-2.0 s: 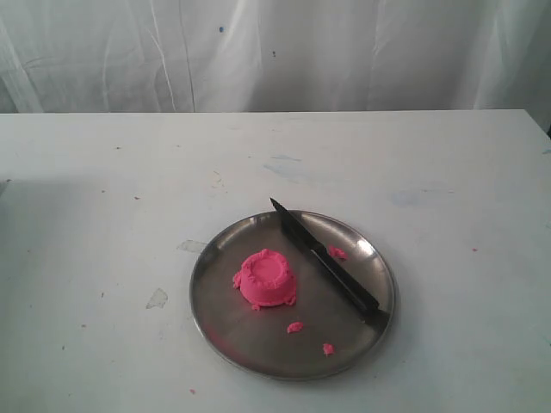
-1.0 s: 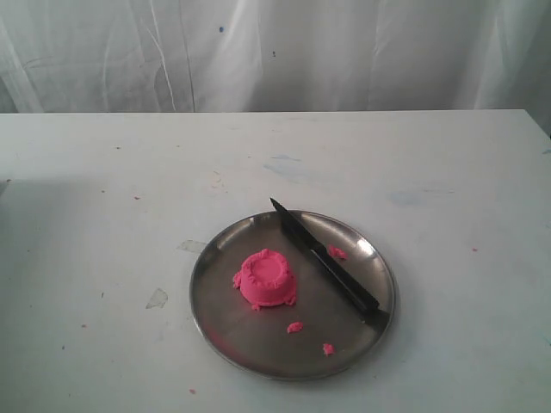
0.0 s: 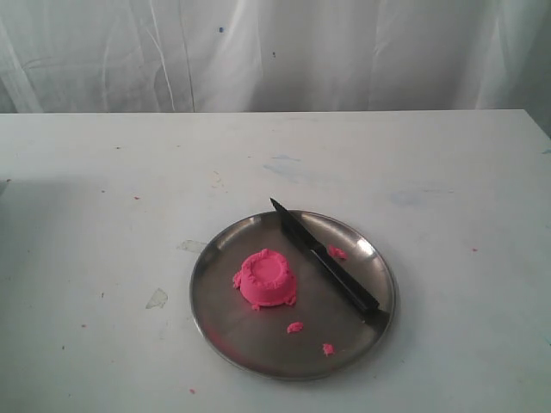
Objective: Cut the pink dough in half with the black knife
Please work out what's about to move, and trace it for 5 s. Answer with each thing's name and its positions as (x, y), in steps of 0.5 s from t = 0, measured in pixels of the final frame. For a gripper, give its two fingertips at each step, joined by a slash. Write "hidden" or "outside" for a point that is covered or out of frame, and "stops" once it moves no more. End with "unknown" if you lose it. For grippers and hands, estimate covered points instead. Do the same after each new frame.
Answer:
black knife: (325, 256) (325, 256) (325, 256) (325, 256) (325, 256) (325, 256) (325, 256) (320, 248) (330, 253) (355, 299) (368, 331)
robot's right gripper: outside outside outside (431, 221)/(431, 221) (341, 227)/(342, 227) (327, 286)/(355, 265) (332, 298)/(352, 283) (334, 291)/(348, 281) (355, 300)/(370, 289) (375, 336)/(391, 324) (397, 390)/(412, 377)

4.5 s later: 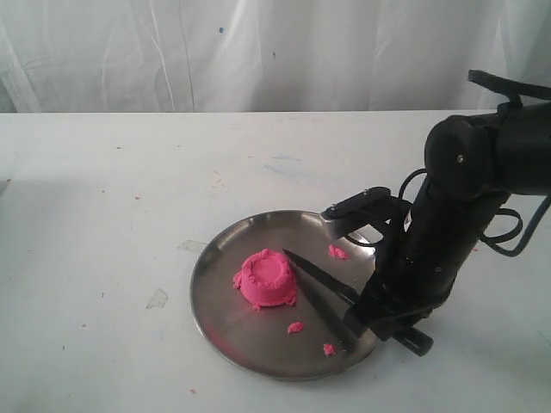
black knife: (355, 299) (368, 331) (359, 324) stops
robot's right gripper: (375, 336)/(391, 324) (397, 390)/(412, 377) (384, 372)/(401, 359) (378, 375)/(404, 354) (370, 344)/(396, 324) (356, 297)/(385, 280) (354, 285)/(384, 268) (344, 261)/(374, 245) (351, 249)/(379, 227) (418, 314)/(436, 287) (441, 362)/(452, 333)

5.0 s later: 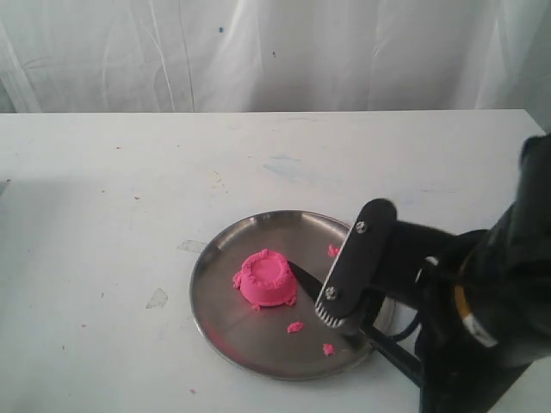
black knife: (359, 324) hidden hidden (359, 324) (359, 324) (359, 324) (359, 324) (359, 321) (359, 311) (361, 250) (383, 217)
robot's right gripper: (441, 362)/(452, 333) (370, 375)/(379, 340) (335, 378)/(359, 319) (396, 395)/(411, 335) (401, 386)/(413, 331) (398, 374)/(408, 321) (397, 365)/(409, 315) (406, 360)/(420, 312) (419, 335)/(424, 317) (415, 284)/(424, 267) (417, 263)/(432, 254)

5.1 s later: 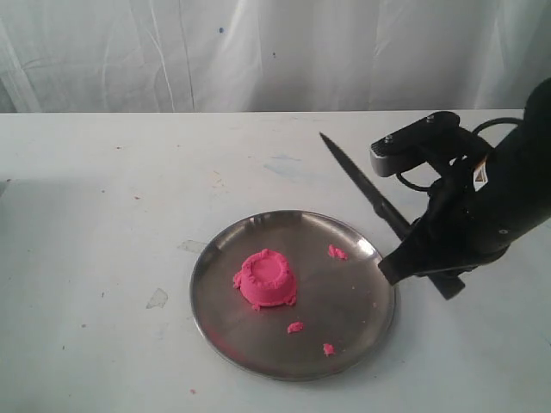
black knife: (388, 213) (333, 207) (333, 210) (332, 209) (327, 201) (329, 202) (328, 220) (324, 243) (311, 264) (306, 274) (313, 264)
robot's left gripper: outside outside outside outside outside (45, 192)/(48, 192) (36, 206)/(39, 208) (207, 236)/(209, 238) (234, 193)/(236, 193) (259, 202)/(261, 202) (263, 195)/(265, 196)
robot's right gripper: (407, 273)/(422, 264) (350, 261)/(365, 256) (351, 267)/(366, 262) (346, 265)/(361, 261) (335, 252)/(351, 249) (344, 259)/(359, 255) (345, 259)/(360, 255) (358, 283)/(371, 275) (334, 323)/(346, 312) (345, 315)/(355, 303) (352, 302)/(361, 287)

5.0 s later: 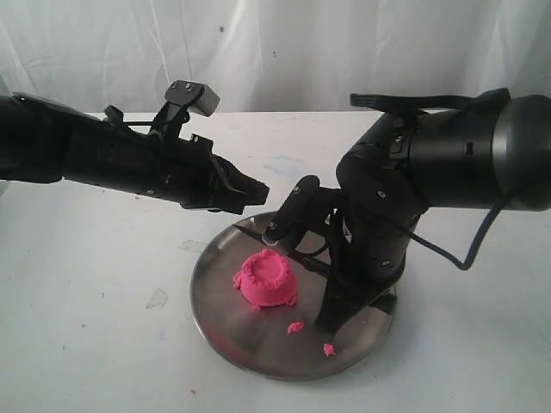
black knife: (313, 264) (307, 281) (307, 281) (307, 282) (308, 286) (308, 288) (308, 289) (306, 290) stops
robot's left gripper: (263, 195)/(265, 196) (256, 207)/(258, 208) (258, 229)/(260, 230) (258, 252)/(260, 253) (258, 254)/(260, 254) (256, 256)/(258, 257) (256, 260)/(258, 261) (257, 264)/(258, 264) (245, 228)/(246, 229) (236, 242)/(238, 243) (251, 243)/(253, 244)
robot's right gripper: (352, 302)/(361, 287) (349, 319)/(357, 304) (349, 319)/(357, 304) (348, 319)/(356, 303) (349, 329)/(356, 314) (349, 328)/(356, 313) (348, 328)/(356, 313) (347, 331)/(355, 316) (344, 329)/(352, 315) (343, 331)/(351, 316) (343, 337)/(351, 322)

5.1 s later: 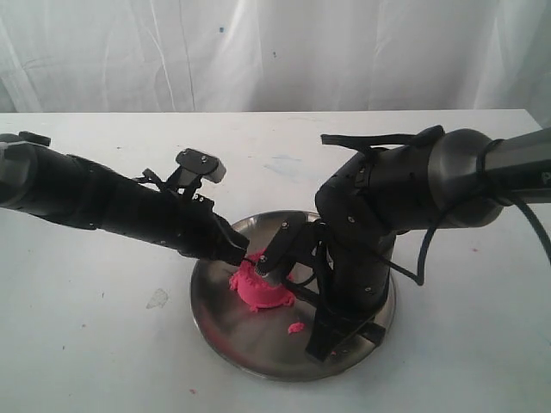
robot's left gripper: (240, 249)/(242, 249) (224, 258)/(226, 259) (221, 244)/(224, 245) (254, 245)/(256, 246) (235, 257)/(238, 258) (233, 263)/(236, 264) (233, 268)/(236, 269) stops
robot's right gripper: (343, 337)/(351, 323) (345, 339)/(353, 325) (346, 340)/(354, 325) (346, 339)/(353, 325) (345, 339)/(353, 325) (345, 339)/(353, 325) (344, 343)/(352, 329) (343, 345)/(350, 331) (343, 345)/(350, 332) (342, 345)/(350, 331) (339, 348)/(351, 327)

